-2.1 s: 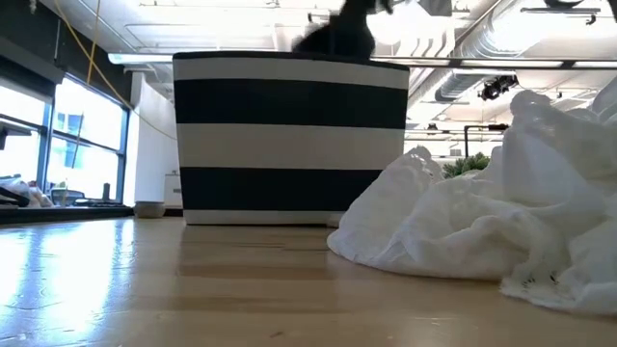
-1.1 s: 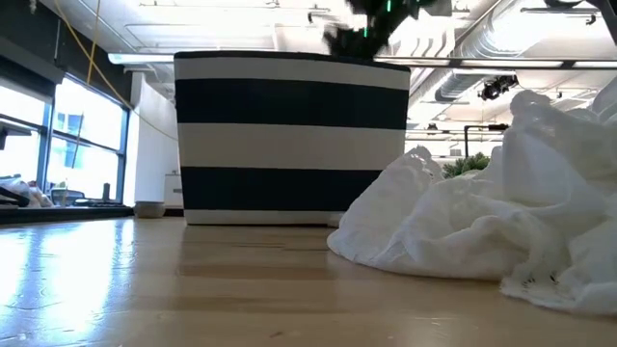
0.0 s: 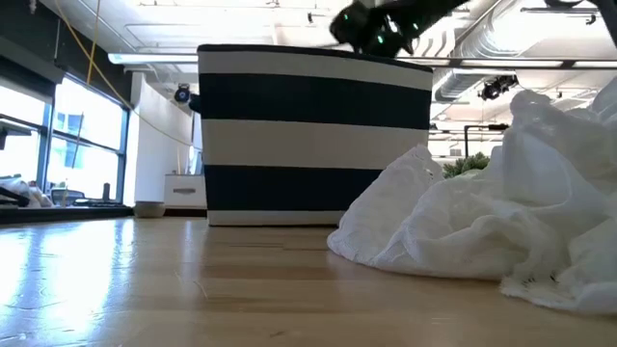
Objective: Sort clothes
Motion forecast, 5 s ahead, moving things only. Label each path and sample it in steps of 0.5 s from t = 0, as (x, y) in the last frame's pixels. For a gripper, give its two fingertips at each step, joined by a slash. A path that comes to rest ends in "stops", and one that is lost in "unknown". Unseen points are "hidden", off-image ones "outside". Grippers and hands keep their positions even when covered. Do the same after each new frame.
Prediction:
white sock: hidden hidden hidden hidden hidden hidden hidden (465, 170) (398, 99) (357, 62) (344, 60)
robot's left gripper: outside (192, 2)/outside outside (205, 91)/(210, 89) (199, 83)/(204, 77) (195, 55)/(201, 46) (196, 50)/(201, 39) stops
robot's right gripper: (317, 127)/(332, 132) (304, 119)/(318, 127) (314, 11)/(327, 34) (333, 32)/(349, 49) (325, 4)/(339, 22) outside/(434, 36) (441, 175)/(457, 174) (462, 186)/(463, 187) (386, 3)/(387, 5) outside (326, 36)/(326, 36)

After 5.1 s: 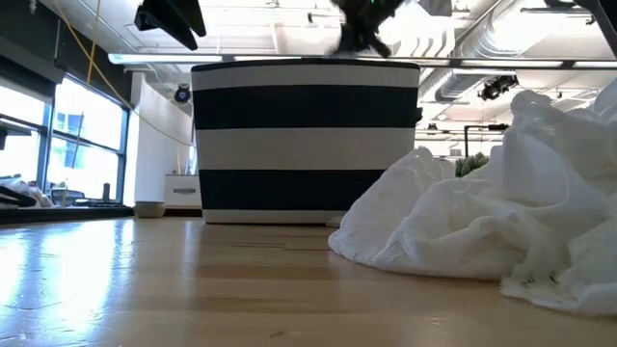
robot's left gripper: (196, 49)/(203, 37) (197, 50)/(204, 39) (197, 50)/(204, 38) (197, 50)/(204, 39) (195, 50)/(203, 39) (196, 50)/(204, 39) (196, 50)/(204, 38) (214, 39)/(223, 26) (234, 25)/(242, 9) stops
robot's right gripper: (333, 62)/(333, 62) (361, 124)/(367, 125) (333, 50)/(342, 57) (337, 176)/(350, 182) (329, 71)/(339, 79) (451, 33)/(457, 49) (449, 160)/(457, 169) (415, 159)/(417, 163) (414, 127)/(414, 127) (419, 194)/(430, 199) (388, 145)/(388, 145)

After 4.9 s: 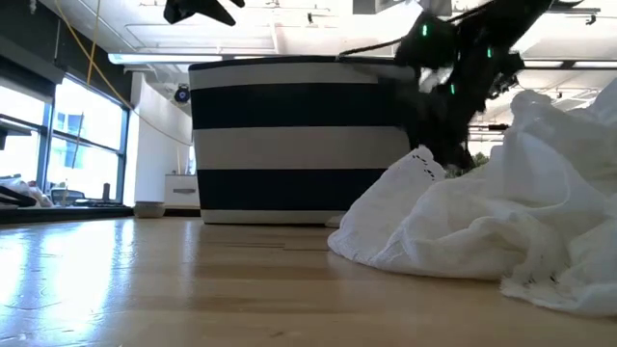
small white garment with tag: hidden (350, 40) (335, 30) (317, 25) (283, 43) hidden hidden hidden hidden hidden hidden
white lace garment: (501, 210) (501, 210) (501, 210) (501, 210) (501, 210) (501, 210) (503, 211) (509, 213) (497, 178) (429, 144) (368, 105)
white buttoned shirt: hidden hidden hidden hidden hidden hidden hidden hidden hidden (511, 207) (464, 205)
robot's left gripper: (234, 24)/(242, 8) outside outside outside (282, 31)/(284, 29) (250, 68)/(261, 55) (242, 23)/(250, 6) (250, 25)/(258, 7) (255, 20)/(263, 0) outside outside
robot's right gripper: (402, 185)/(403, 186) outside outside outside outside outside (490, 88)/(493, 98) (512, 196)/(499, 208) (442, 92)/(441, 94) outside outside

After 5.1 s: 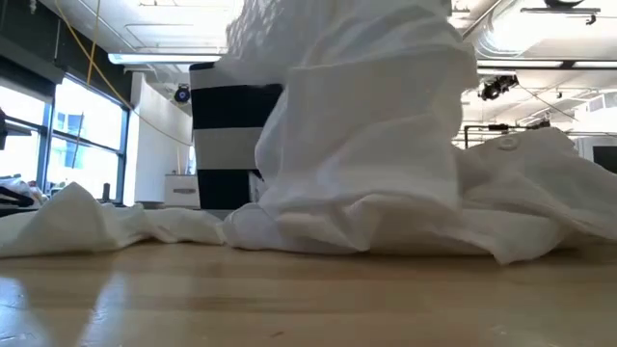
white lace garment: (357, 96) (323, 65) (289, 34) (297, 37) (302, 60) (287, 60) (303, 50) hidden hidden hidden hidden
white buttoned shirt: (453, 204) (447, 205) (441, 206) stops
robot's left gripper: outside outside outside outside (284, 134)/(289, 129) (269, 71)/(275, 64) (320, 28)/(327, 17) (299, 164)/(307, 164) (300, 92)/(308, 88) outside (177, 103)/(168, 94)

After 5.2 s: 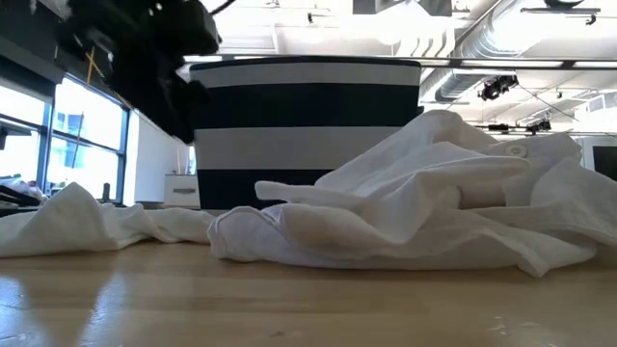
small white cloth: (183, 226) (204, 208) (247, 91) hidden hidden hidden hidden hidden hidden hidden hidden
white washcloth: (69, 227) (78, 227) (85, 227) (85, 227) (85, 227) (85, 227) (85, 227) (99, 223) (150, 178) (282, 6) hidden
robot's left gripper: (192, 139)/(179, 132) (199, 236)/(193, 237) (243, 37)/(243, 37) outside (286, 105)/(293, 99) (229, 61)/(237, 47) (136, 141)/(119, 124) (152, 242)/(135, 242) (178, 145)/(177, 144) outside outside

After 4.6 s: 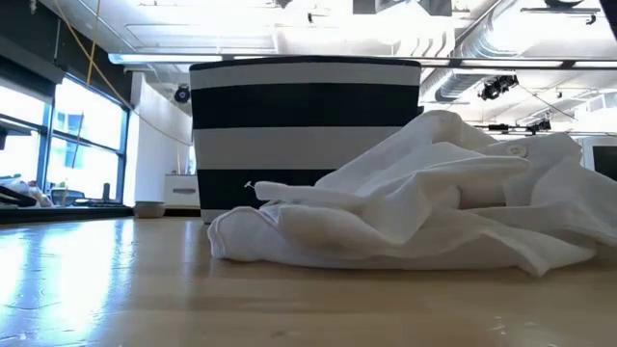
white washcloth: (282, 1) hidden (342, 48) hidden hidden hidden hidden hidden hidden hidden hidden
white buttoned shirt: (439, 206) (439, 206) (439, 206) (439, 206) (439, 206) (439, 206) (439, 206) (439, 207) (449, 212) (463, 217) (465, 218)
light grey cloth: hidden hidden hidden hidden hidden hidden hidden hidden (477, 175) (409, 54) (354, 21)
robot's right gripper: outside outside (335, 39)/(336, 39) (358, 108)/(364, 110) (333, 82)/(342, 89) (345, 165)/(356, 167) outside/(342, 7) outside (486, 185)/(471, 191) outside outside

